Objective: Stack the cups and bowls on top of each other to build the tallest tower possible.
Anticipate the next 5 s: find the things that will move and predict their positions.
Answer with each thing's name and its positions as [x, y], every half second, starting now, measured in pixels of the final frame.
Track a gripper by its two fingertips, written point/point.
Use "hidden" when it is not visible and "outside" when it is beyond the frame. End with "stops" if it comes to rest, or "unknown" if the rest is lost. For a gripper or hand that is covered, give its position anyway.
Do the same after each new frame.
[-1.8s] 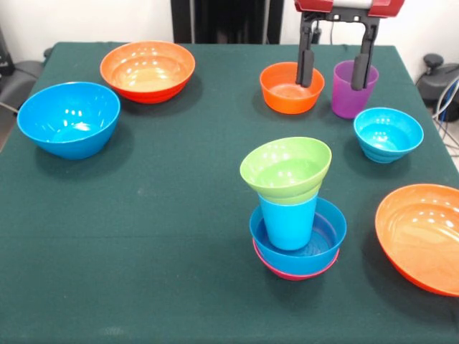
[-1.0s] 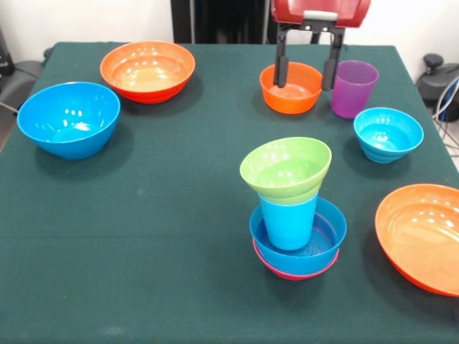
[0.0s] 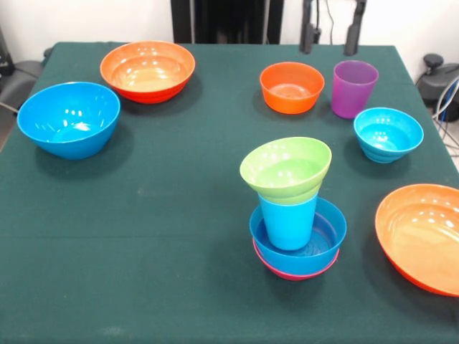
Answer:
gripper: [351, 53]/[318, 51] [385, 27]/[350, 26] [375, 35]/[342, 33] [356, 55]/[324, 53] [356, 56]/[325, 53] [359, 54]/[327, 50] [352, 62]/[322, 58] [340, 73]/[311, 69] [334, 76]/[306, 72] [344, 74]/[316, 71] [347, 74]/[319, 70]

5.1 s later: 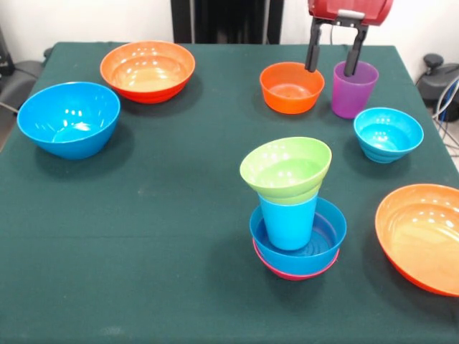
gripper: [347, 75]/[319, 72] [346, 84]/[318, 80] [349, 89]/[322, 85] [348, 89]/[321, 85] [347, 83]/[320, 79] [349, 76]/[323, 73] [354, 76]/[329, 73] [355, 79]/[329, 76] [361, 79]/[336, 76] stops

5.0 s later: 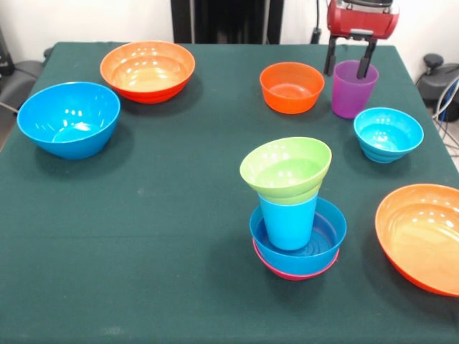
purple cup: [354, 89] [354, 89] [354, 89] [354, 89] [358, 90] [359, 90] [367, 86] [377, 68] [368, 59] [353, 61] [349, 59]
gripper: [360, 78]/[336, 76] [355, 82]/[331, 79] [349, 86]/[326, 84] [348, 83]/[326, 81] [343, 82]/[343, 82] [343, 82]/[343, 82] [354, 76]/[354, 76] [363, 51]/[363, 51] [353, 40]/[353, 40] [330, 43]/[330, 43] [330, 42]/[330, 42]

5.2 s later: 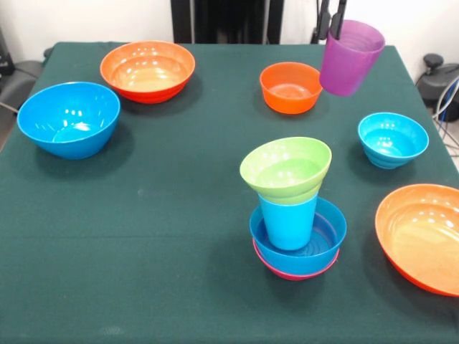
purple cup: [350, 57] [352, 50] [355, 44] [347, 38] [343, 39] [349, 37] [332, 44] [315, 55] [315, 64] [326, 65] [333, 66]
gripper: [331, 40]/[331, 40] [332, 31]/[332, 31] [334, 23]/[334, 23] [323, 16]/[323, 16] [318, 16]/[318, 16] [326, 13]/[326, 13] [307, 14]/[307, 14] [284, 33]/[284, 33] [285, 41]/[285, 41] [299, 42]/[299, 42] [306, 43]/[306, 43]

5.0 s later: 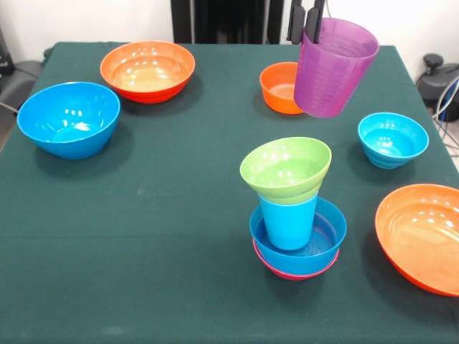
purple cup: [334, 66] [322, 68] [319, 76] [319, 89] [316, 101] [308, 106] [297, 107] [297, 108] [297, 112] stops
gripper: [306, 43]/[306, 43] [293, 44]/[293, 44] [289, 56]/[289, 56] [291, 69]/[291, 69] [287, 83]/[287, 83] [276, 87]/[276, 87] [268, 88]/[268, 88] [268, 88]/[268, 88] [267, 94]/[267, 94] stops

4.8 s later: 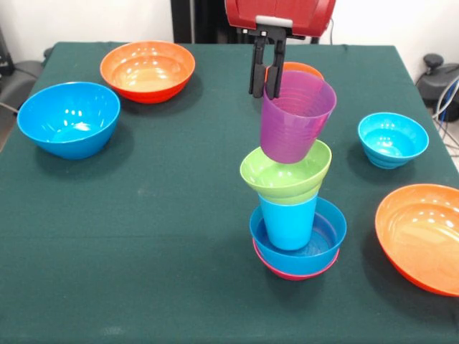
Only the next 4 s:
purple cup: [296, 115] [296, 118] [296, 124] [296, 127] [295, 129] [295, 130] stops
gripper: [267, 97]/[267, 97] [267, 100]/[267, 100] [267, 107]/[267, 107] [267, 112]/[267, 112] [267, 113]/[267, 113] [266, 114]/[266, 114] [263, 113]/[263, 113] [264, 114]/[264, 114] [264, 116]/[264, 116]

